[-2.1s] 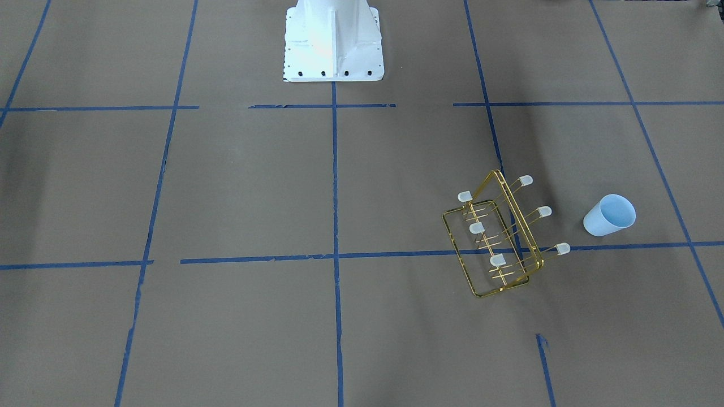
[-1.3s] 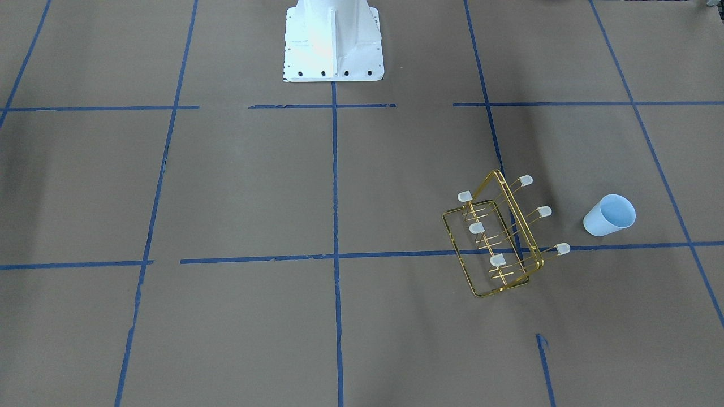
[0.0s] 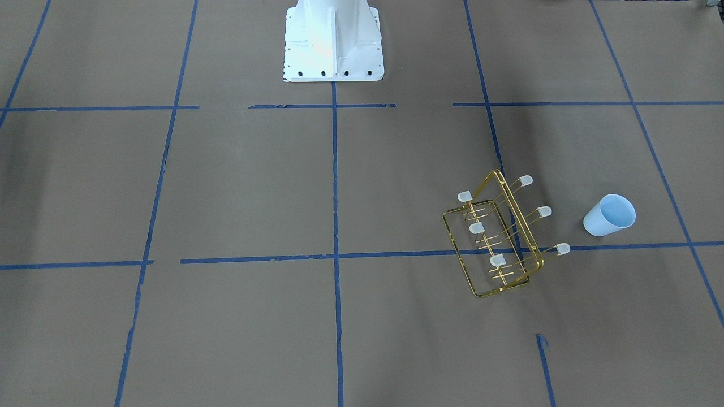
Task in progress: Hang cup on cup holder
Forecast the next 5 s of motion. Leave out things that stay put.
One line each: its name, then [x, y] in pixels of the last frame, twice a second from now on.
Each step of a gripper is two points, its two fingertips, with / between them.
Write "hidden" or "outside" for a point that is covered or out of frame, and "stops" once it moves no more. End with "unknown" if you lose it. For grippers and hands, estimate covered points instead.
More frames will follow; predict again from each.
robot's left gripper: outside outside outside outside/[692, 187] [703, 186]/[661, 186] [681, 177]/[639, 176] [681, 173]/[640, 173] [673, 175]/[634, 176] [645, 173]/[607, 175] [625, 176]/[587, 176] [613, 183]/[576, 183]

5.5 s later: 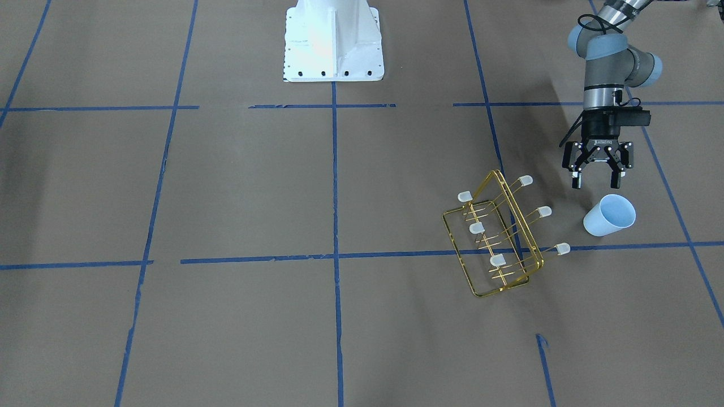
light blue cup: [610, 215] [610, 215] [610, 215] [611, 215] [613, 217] [613, 217] [614, 217] [621, 213] [631, 204] [644, 189] [654, 174]
robot's left gripper: [614, 188]/[577, 188] [616, 202]/[580, 202] [620, 215]/[584, 217] [621, 223]/[585, 225] [620, 227]/[585, 230] [616, 230]/[587, 232] [613, 231]/[588, 232] [621, 232]/[592, 232] [641, 222]/[604, 221] [659, 205]/[618, 205] [695, 192]/[653, 199]

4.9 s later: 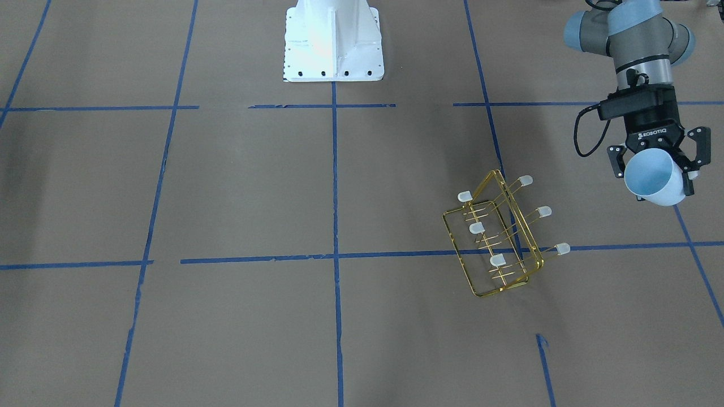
light blue cup: [655, 177] [651, 159] [646, 141] [642, 122] [622, 127] [600, 134] [579, 141] [567, 149] [560, 155] [553, 160] [546, 166]
robot's left gripper: [688, 195]/[645, 200] [697, 172]/[661, 185] [690, 135]/[669, 154] [668, 117]/[665, 134] [630, 121]/[639, 135] [604, 130]/[616, 143] [592, 137]/[604, 150] [580, 147]/[593, 159] [569, 155]/[582, 166] [563, 160]/[577, 170] [558, 164]/[572, 174]

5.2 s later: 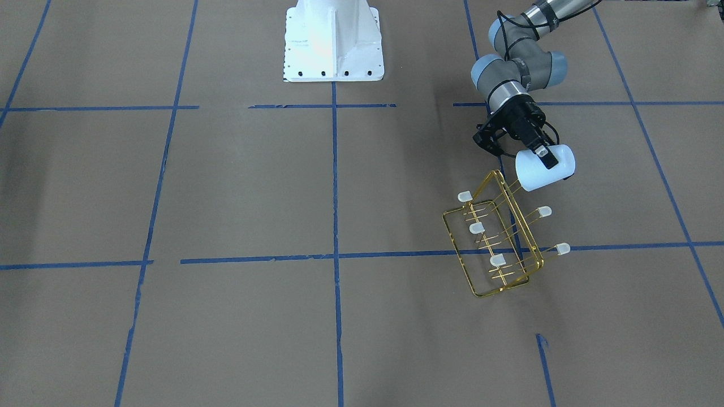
light blue cup: [544, 167] [536, 175] [529, 182] [522, 188] [520, 190] stops
robot's left gripper: [555, 166]/[570, 176] [549, 171]/[564, 180] [547, 173]/[561, 182] [542, 168]/[562, 181] [547, 166]/[566, 180] [588, 143]/[596, 164] [629, 131]/[606, 161] [642, 135]/[594, 160] [616, 143]/[567, 150] [603, 149]/[557, 143] [639, 155]/[592, 148]

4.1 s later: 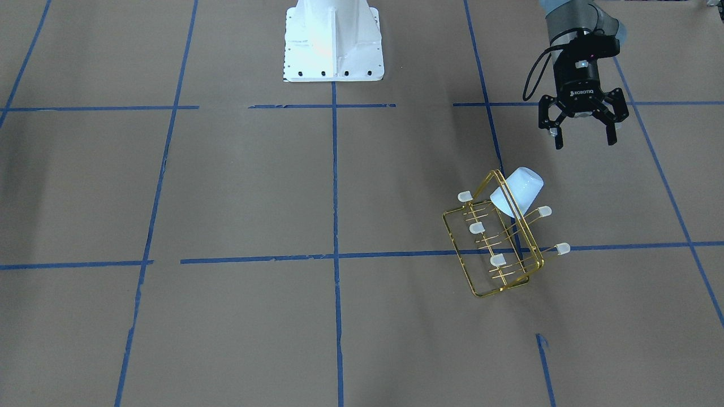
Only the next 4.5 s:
robot's left gripper: [612, 144]/[563, 148] [605, 150]/[559, 143] [642, 156]/[595, 149] [643, 159]/[602, 148] [657, 147]/[621, 139] outside/[682, 149] outside outside outside outside

